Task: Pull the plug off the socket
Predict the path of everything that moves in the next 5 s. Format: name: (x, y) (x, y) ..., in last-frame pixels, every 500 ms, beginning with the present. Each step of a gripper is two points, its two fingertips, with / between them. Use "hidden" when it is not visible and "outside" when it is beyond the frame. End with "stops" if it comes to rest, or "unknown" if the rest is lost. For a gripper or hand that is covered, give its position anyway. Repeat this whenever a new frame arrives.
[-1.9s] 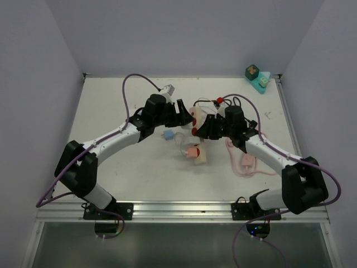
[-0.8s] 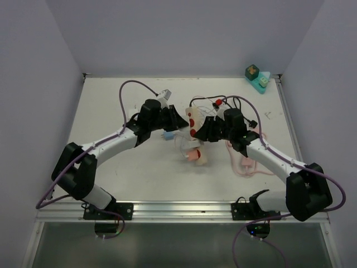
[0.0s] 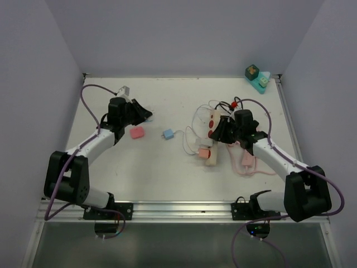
beige power strip with red sockets: (213, 137) (212, 141) (212, 144) (214, 146) (215, 146) (215, 146) (213, 146) (205, 137) (199, 131) (197, 130) (197, 129)
white plug adapter: (148, 117) (151, 124) (153, 127) (153, 127) (153, 127) (153, 127) (153, 127) hidden hidden hidden hidden
white charger with cable: (206, 143) (205, 146) (205, 148) (206, 151) (206, 152) (206, 152) (204, 151) (196, 144) (190, 139) stops
orange charger with cable: (204, 153) (204, 158) (204, 160) (206, 162) (208, 162) (208, 162) (205, 162) (195, 154) (187, 148) (185, 147) (184, 147)
robot's left gripper: (149, 114)/(151, 113) (147, 126)/(153, 122) (143, 123)/(154, 117) (135, 128)/(149, 126) (130, 130)/(144, 128) (128, 129)/(142, 127) (128, 129)/(142, 127) (136, 127)/(149, 127) (166, 128)/(179, 133) (179, 127)/(193, 136) (183, 132)/(195, 141)
robot's right gripper: (211, 136)/(216, 137) (209, 139)/(213, 140) (208, 142)/(212, 142) (211, 145)/(217, 145) (210, 134)/(219, 135) (208, 135)/(216, 135) (209, 139)/(215, 138) (202, 125)/(208, 126) (196, 122)/(202, 122) (195, 119)/(200, 119) (195, 119)/(200, 118)

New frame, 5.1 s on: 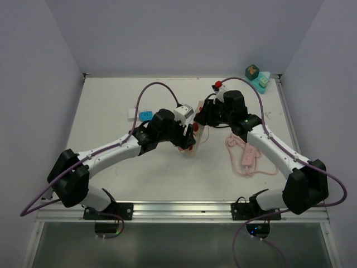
beige power strip with red sockets: (197, 129) (199, 132) (197, 130) (208, 131) (222, 134) (212, 139) (211, 138) (209, 136) (207, 132) stops
white charger with cable: (188, 137) (190, 140) (188, 139) (178, 129) (166, 118) (157, 124) (163, 134) (163, 134) hidden hidden hidden
orange charger with cable: (184, 147) (185, 150) (184, 148) (194, 148) (209, 149) (199, 155) (197, 155) (195, 152) (194, 148) (192, 145) (192, 148)
light blue charger: hidden hidden hidden hidden (168, 134) (169, 134) (175, 135) (176, 136) (176, 136) hidden hidden
robot's left gripper: (185, 134)/(195, 141) (188, 138)/(196, 144) (185, 136)/(193, 143) (173, 126)/(182, 132) (159, 119)/(169, 120) (152, 124)/(160, 122) (148, 122)/(160, 119) (154, 118)/(167, 121) (175, 141)/(187, 146) (186, 146)/(193, 149) (193, 145)/(197, 148)
robot's right gripper: (195, 119)/(200, 118) (200, 122)/(205, 122) (200, 120)/(205, 120) (228, 124)/(234, 124) (218, 121)/(224, 121) (212, 127)/(217, 128) (209, 127)/(215, 128) (207, 125)/(212, 126) (206, 121)/(211, 122) (206, 118)/(211, 119) (206, 121)/(211, 122)

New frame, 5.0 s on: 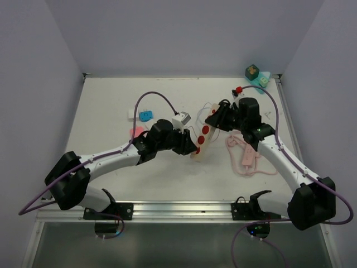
beige power strip with red sockets: (206, 132) (204, 134) (202, 132) (199, 130) (210, 135) (223, 138) (220, 130) (243, 134) (243, 134) (233, 129) (233, 129)
orange charger with cable: (192, 149) (189, 149) (187, 147) (184, 144) (179, 137) (164, 121) (150, 122) (142, 123) (147, 126) (151, 138) (151, 138)
robot's left gripper: (193, 146)/(197, 148) (188, 146)/(192, 149) (180, 141)/(184, 143) (182, 140)/(186, 142) (184, 140)/(187, 142) (164, 117)/(168, 118) (146, 120)/(151, 119) (140, 122)/(144, 120) (135, 121)/(144, 116) (121, 117)/(137, 113) (113, 127)/(130, 123)
robot's right gripper: (206, 121)/(211, 122) (207, 124)/(212, 126) (206, 122)/(211, 124) (202, 117)/(209, 118) (203, 117)/(210, 117) (219, 125)/(225, 125) (216, 113)/(222, 113) (243, 118)/(250, 119) (244, 120)/(250, 122) (237, 105)/(251, 109) (223, 81)/(238, 85)

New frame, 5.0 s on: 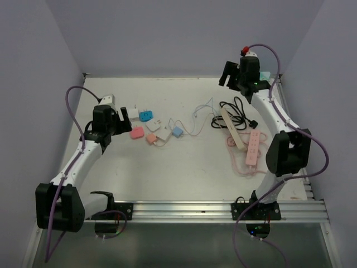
teal triangular socket: (259, 82) (260, 81) hidden (260, 82) (255, 83) (251, 83) (250, 84) (250, 84) (250, 84) (249, 82) (239, 83)
light green plug: hidden (263, 82) hidden hidden hidden hidden (248, 80) (248, 81) (248, 80) (247, 78) (234, 80)
dark green cube plug: hidden (253, 71) hidden (255, 71) (253, 69) (253, 69) (253, 70) (253, 70) (252, 69) (251, 68) (239, 69)
robot's left gripper: (113, 127)/(130, 123) (112, 128)/(129, 126) (111, 130)/(128, 127) (112, 131)/(128, 128) (112, 131)/(129, 128) (113, 131)/(129, 129) (114, 132)/(130, 130) stops
robot's right gripper: (221, 81)/(236, 85) (224, 79)/(238, 82) (246, 74)/(261, 77) (259, 75)/(273, 79) (243, 80)/(256, 82) (238, 84)/(249, 89) (253, 80)/(260, 90) (256, 81)/(259, 93) (256, 78)/(257, 89) (255, 80)/(255, 85) (243, 82)/(244, 86)

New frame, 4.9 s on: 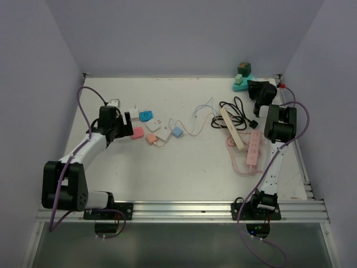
teal triangular socket: (243, 83) (213, 83) (186, 87) (183, 114) (188, 127) (192, 128) (194, 128) (198, 132) (218, 140) (206, 135) (203, 137)
light green plug: (238, 79) (207, 83) (181, 91) (176, 121) (181, 135) (185, 135) (187, 136) (190, 140) (180, 131) (158, 133) (150, 132)
dark green cube plug: (244, 69) (209, 69) (177, 74) (170, 105) (177, 119) (181, 119) (183, 119) (186, 122) (208, 131) (192, 128) (187, 132)
robot's left gripper: (116, 132)/(132, 130) (117, 130)/(132, 128) (126, 128)/(140, 125) (151, 127)/(163, 122) (172, 132)/(182, 125) (178, 137)/(187, 130) (190, 137)/(192, 135) (190, 143)/(193, 141) (180, 134)/(183, 132) (156, 135)/(159, 132) (146, 133)/(156, 126)
robot's right gripper: (247, 81)/(248, 86) (218, 84)/(219, 87) (191, 83)/(193, 86) (183, 109)/(188, 110) (189, 128)/(195, 128) (193, 125)/(199, 125) (196, 125)/(201, 125) (200, 131)/(206, 131) (218, 138)/(224, 139) (205, 130)/(211, 129) (204, 137)/(209, 135)

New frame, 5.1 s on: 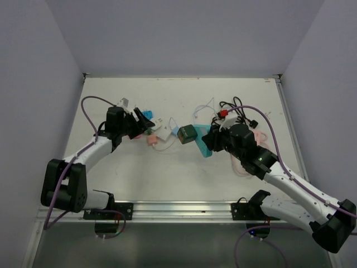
teal triangular socket: (203, 138) (196, 140) (194, 136) (193, 137) (193, 137) (192, 137) (185, 134) (187, 129) (199, 127) (211, 130) (221, 141)
dark green cube plug: (187, 134) (181, 137) (179, 131) (177, 132) (178, 132) (175, 133) (170, 130) (168, 125) (157, 126) (147, 127) (142, 128)
robot's left gripper: (144, 130)/(154, 124) (153, 131)/(163, 127) (165, 137)/(175, 131) (172, 135)/(180, 128) (174, 133)/(181, 128) (170, 134)/(176, 129) (164, 131)/(170, 125) (164, 126)/(170, 120) (151, 120)/(159, 115) (139, 130)/(149, 126) (134, 130)/(146, 126)
robot's right gripper: (203, 137)/(208, 135) (196, 139)/(202, 137) (194, 134)/(199, 132) (193, 135)/(198, 133) (194, 135)/(199, 134) (196, 135)/(201, 134) (187, 132)/(192, 130) (191, 127)/(197, 126) (211, 128)/(216, 128) (212, 123)/(218, 123) (226, 140)/(231, 141)

